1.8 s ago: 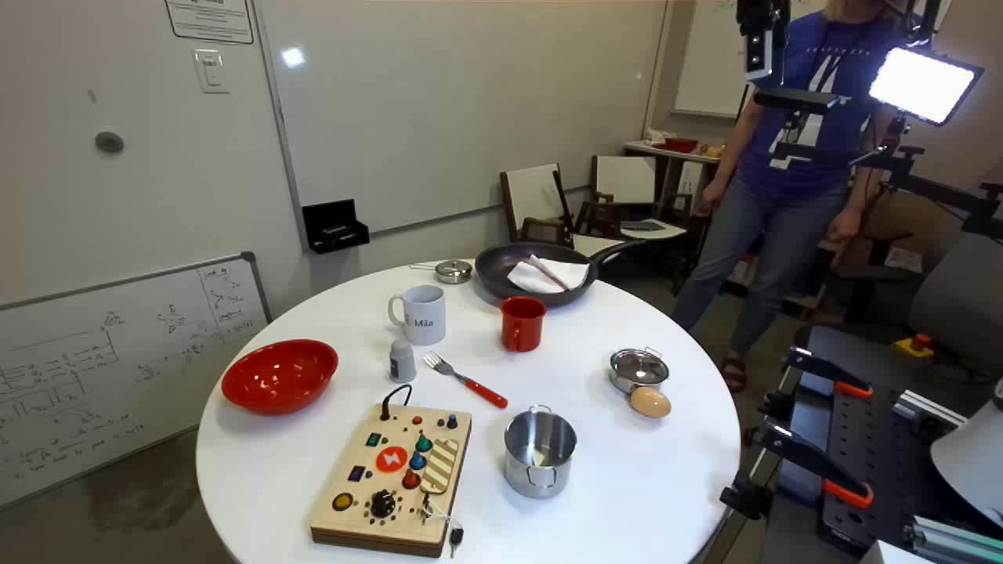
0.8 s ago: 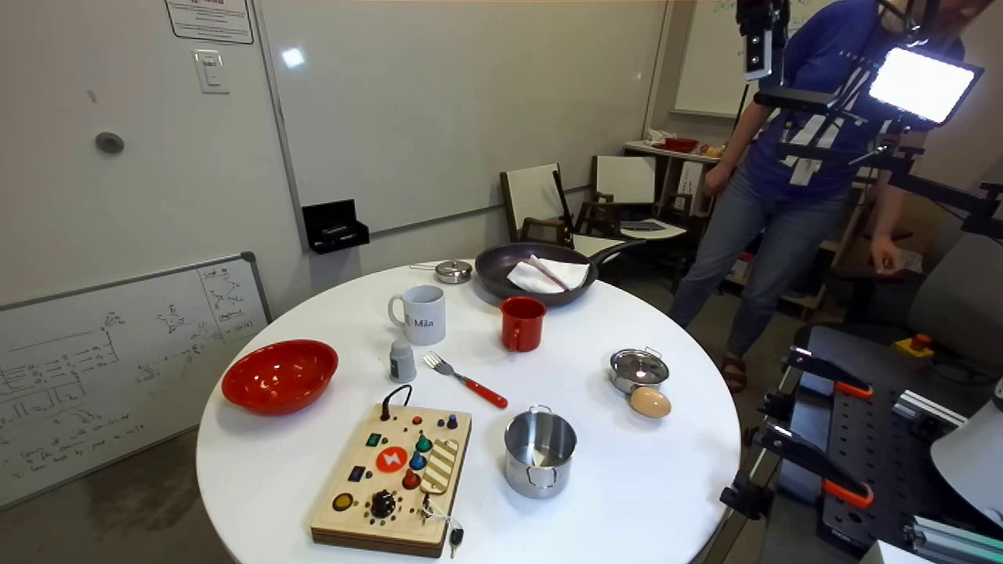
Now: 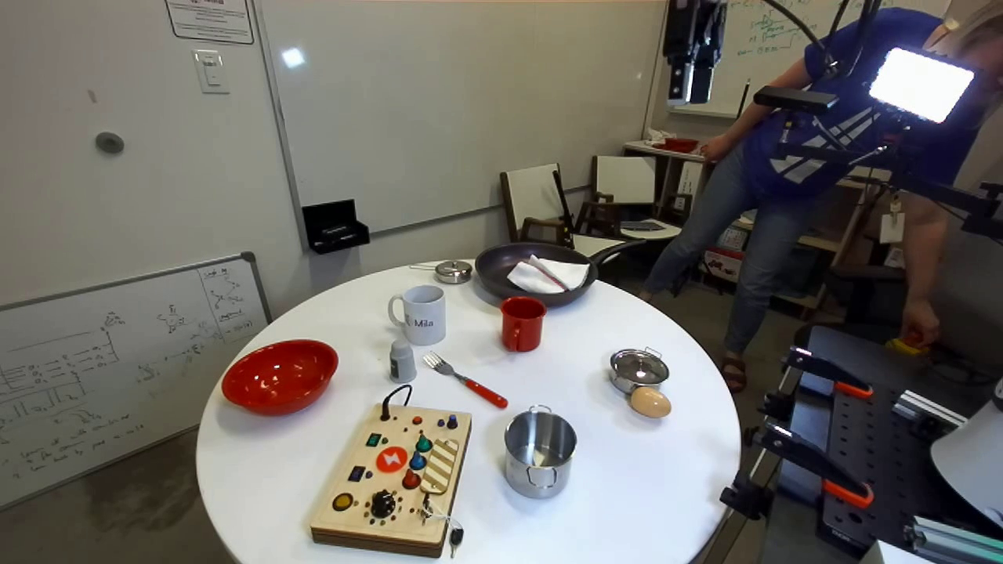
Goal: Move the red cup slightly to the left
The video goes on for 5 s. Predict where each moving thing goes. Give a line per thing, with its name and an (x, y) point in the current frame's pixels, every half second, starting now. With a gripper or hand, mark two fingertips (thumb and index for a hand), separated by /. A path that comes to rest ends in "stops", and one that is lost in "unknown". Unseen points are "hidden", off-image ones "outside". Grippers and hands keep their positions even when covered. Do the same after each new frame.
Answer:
yellow emergency stop button: (909, 345) (813, 268) (781, 237) (766, 219) (778, 224) (787, 227) stops
hand on the left: (707, 158)/(699, 158) (704, 180)/(697, 183) (685, 176)/(680, 180) (673, 177)/(668, 182) (677, 192)/(671, 197) (677, 203)/(671, 207) stops
hand on the right: (904, 337)/(917, 345) (812, 263)/(820, 274) (781, 235)/(785, 247) (767, 220)/(769, 232) (780, 225)/(782, 236) (788, 229)/(791, 238) stops
gripper: (695, 102)/(674, 105) (625, 122)/(598, 128) (592, 166)/(563, 172) (562, 212)/(531, 220) (544, 218)/(513, 228) (547, 243)/(516, 254) (550, 271)/(520, 284) (543, 287)/(514, 300) (535, 286)/(506, 300) (534, 288)/(506, 302) (530, 293)/(504, 310)

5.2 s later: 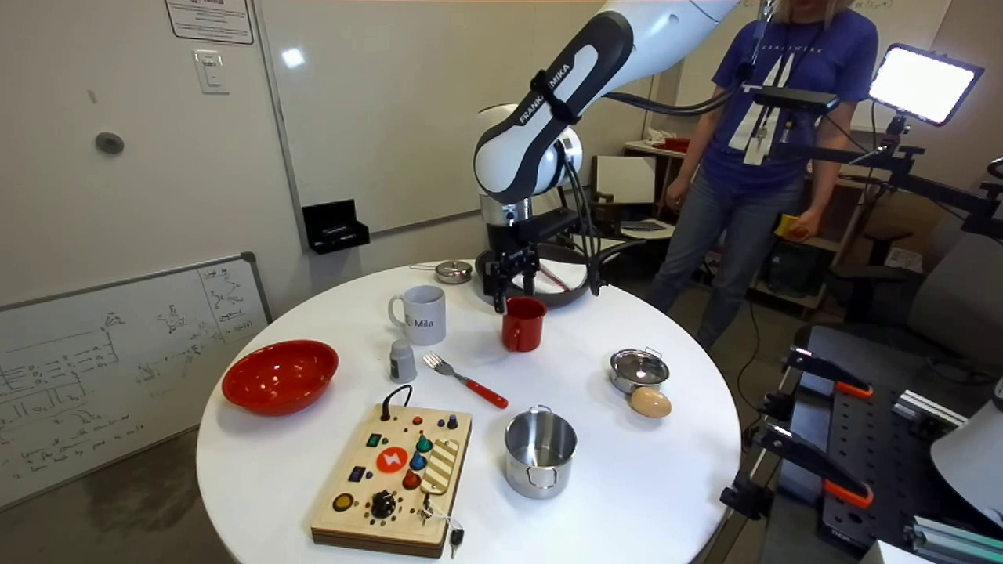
red cup: (522, 323) (522, 323) (522, 323) (521, 323) (516, 321) (511, 316) (518, 313) (532, 299) (549, 291) stops
gripper: (529, 294)/(504, 312) (521, 296)/(498, 313) (519, 304)/(498, 321) (513, 310)/(492, 327) (506, 319)/(496, 327) (503, 323)/(501, 324) (506, 317)/(505, 319) (521, 303)/(520, 305) (547, 297)/(546, 299) (566, 293)/(567, 294) (567, 293)/(569, 294)

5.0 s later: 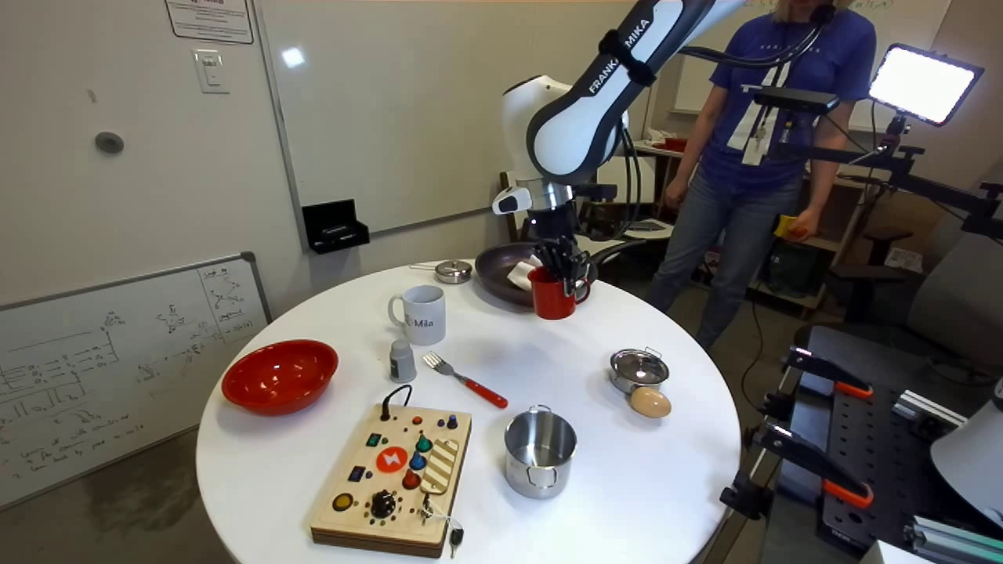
red cup: (555, 291) (543, 295) (526, 302) (516, 303) (505, 302) (495, 306) (484, 317) (471, 326) (460, 341) (448, 345) (444, 346)
gripper: (567, 293)/(569, 294) (563, 294)/(565, 294) (542, 301)/(545, 302) (536, 300)/(539, 301) (525, 299)/(528, 299) (514, 304)/(517, 304) (503, 312)/(506, 312) (491, 318)/(494, 318) (481, 335)/(484, 335) (469, 337)/(473, 337) (464, 337)/(467, 337)

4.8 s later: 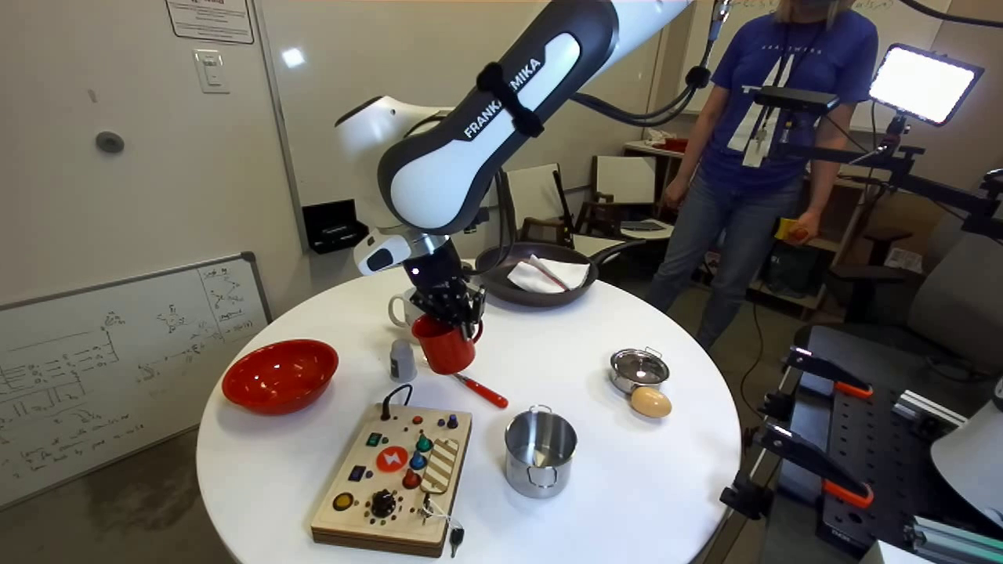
red cup: (445, 342) (442, 352) (439, 356) (437, 359) (434, 363) stops
gripper: (466, 334)/(469, 335) (463, 343)/(467, 343) (456, 349)/(460, 349) (456, 345)/(459, 344) (456, 351)/(459, 350) (452, 356)/(455, 355) (449, 356)/(453, 355) (439, 352)/(461, 348) (422, 345)/(467, 339) (411, 308)/(454, 314) (440, 264)/(471, 281)

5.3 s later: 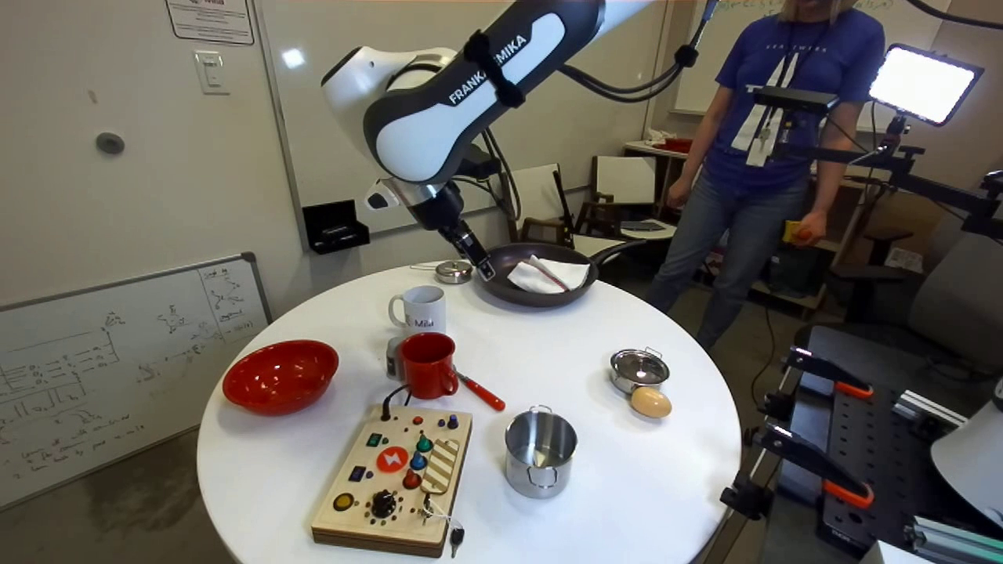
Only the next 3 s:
gripper: (467, 252)/(489, 273) (512, 242)/(519, 262) (533, 251)/(524, 266) (524, 271)/(499, 280) (518, 274)/(487, 284) (542, 271)/(510, 286) (548, 271)/(516, 287)

